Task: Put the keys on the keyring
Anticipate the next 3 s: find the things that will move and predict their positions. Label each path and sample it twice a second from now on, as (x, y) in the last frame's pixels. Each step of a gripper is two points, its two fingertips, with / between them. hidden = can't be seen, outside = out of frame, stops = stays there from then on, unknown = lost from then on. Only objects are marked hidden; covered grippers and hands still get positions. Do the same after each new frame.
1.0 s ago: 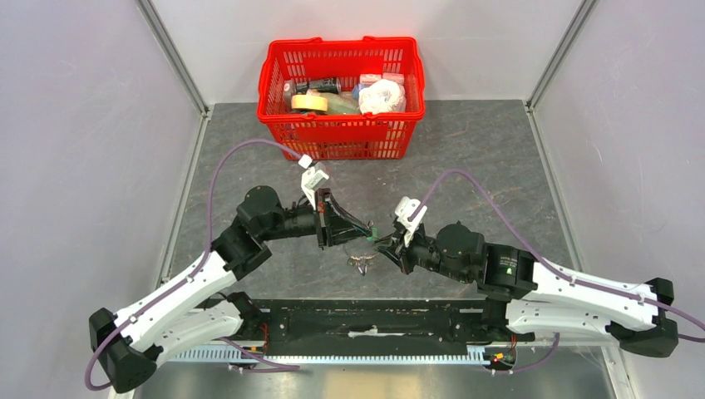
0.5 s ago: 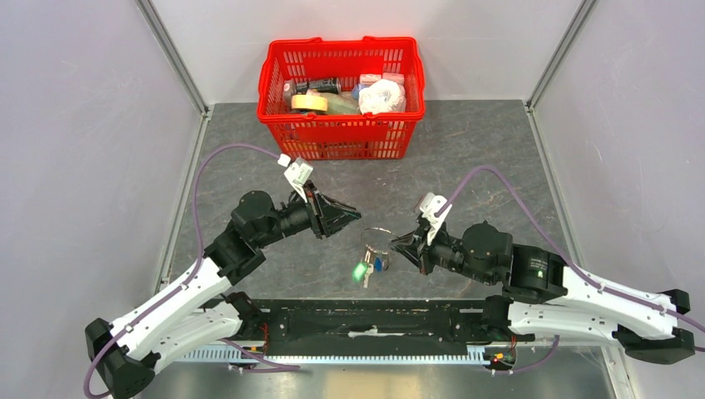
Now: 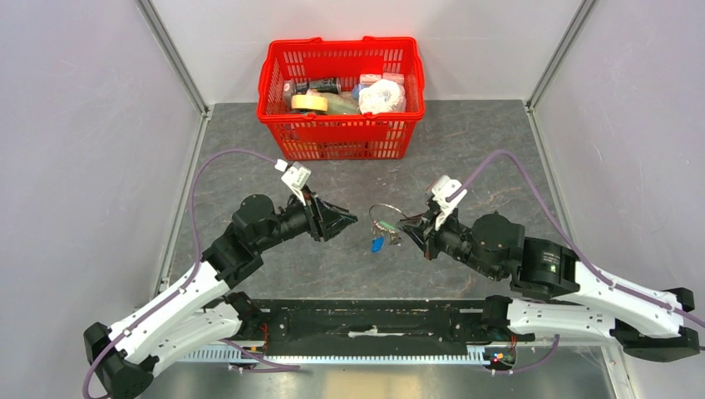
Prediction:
large metal keyring with keys: (386, 223) (385, 216) (386, 232) (385, 245) (382, 251) stops
green-capped key: (388, 227) (370, 229) (384, 238) stops
robot's left gripper: (349, 211)/(356, 216) (340, 212)/(347, 217) (336, 213)/(343, 218) (333, 216)/(341, 220) (324, 213)/(334, 218) (303, 199)/(326, 204) (295, 193)/(320, 198)
robot's right gripper: (399, 221)/(399, 221) (398, 214)/(398, 214) (399, 229)/(399, 229) (386, 240)/(394, 237) (374, 217)/(404, 212) (394, 201)/(427, 195) (402, 192)/(437, 186)

